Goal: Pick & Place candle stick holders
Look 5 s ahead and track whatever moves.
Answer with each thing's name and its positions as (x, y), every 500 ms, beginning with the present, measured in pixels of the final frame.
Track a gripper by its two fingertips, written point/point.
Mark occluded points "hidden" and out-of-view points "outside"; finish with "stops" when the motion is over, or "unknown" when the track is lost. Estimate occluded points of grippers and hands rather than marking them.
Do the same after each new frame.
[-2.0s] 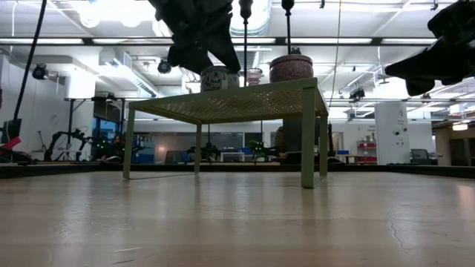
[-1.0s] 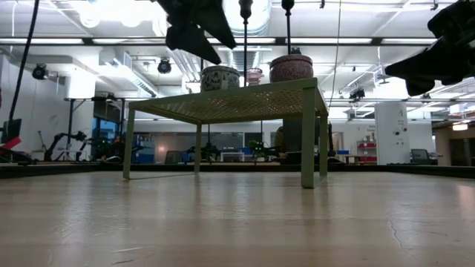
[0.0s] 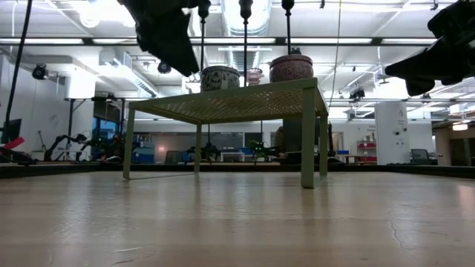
robot's left gripper: (186, 70)/(192, 67) (192, 76)/(199, 74) (189, 75)/(193, 70) (116, 91)/(112, 73) (22, 126)/outside outside outside outside outside outside outside

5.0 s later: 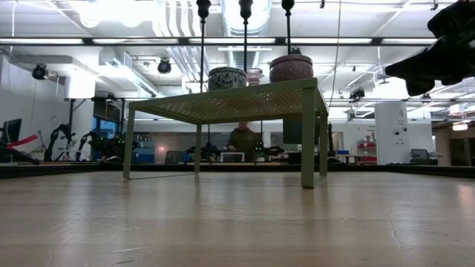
pale pink speckled candle holder: hidden hidden hidden hidden hidden (140, 78) (155, 81) (169, 84) (174, 85) (180, 86) (182, 86)
robot's left gripper: outside outside outside outside (87, 114)/(101, 92) (137, 87)/(159, 67) (151, 87)/(173, 70) (161, 96)/(182, 80) (166, 94)/(187, 77) (167, 94)/(191, 74) (169, 92)/(192, 73)

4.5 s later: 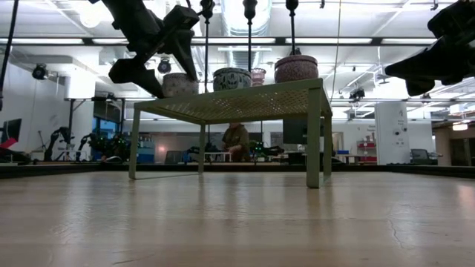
robot's left gripper: (167, 94)/(191, 74) (169, 92)/(192, 73) (172, 86)/(194, 66) (169, 69)/(187, 45) (155, 49)/(165, 17) (154, 66)/(162, 44) (158, 54)/(176, 33) (157, 71)/(161, 68) (147, 63)/(147, 63) (100, 5)/(99, 3) (101, 56)/(101, 55)

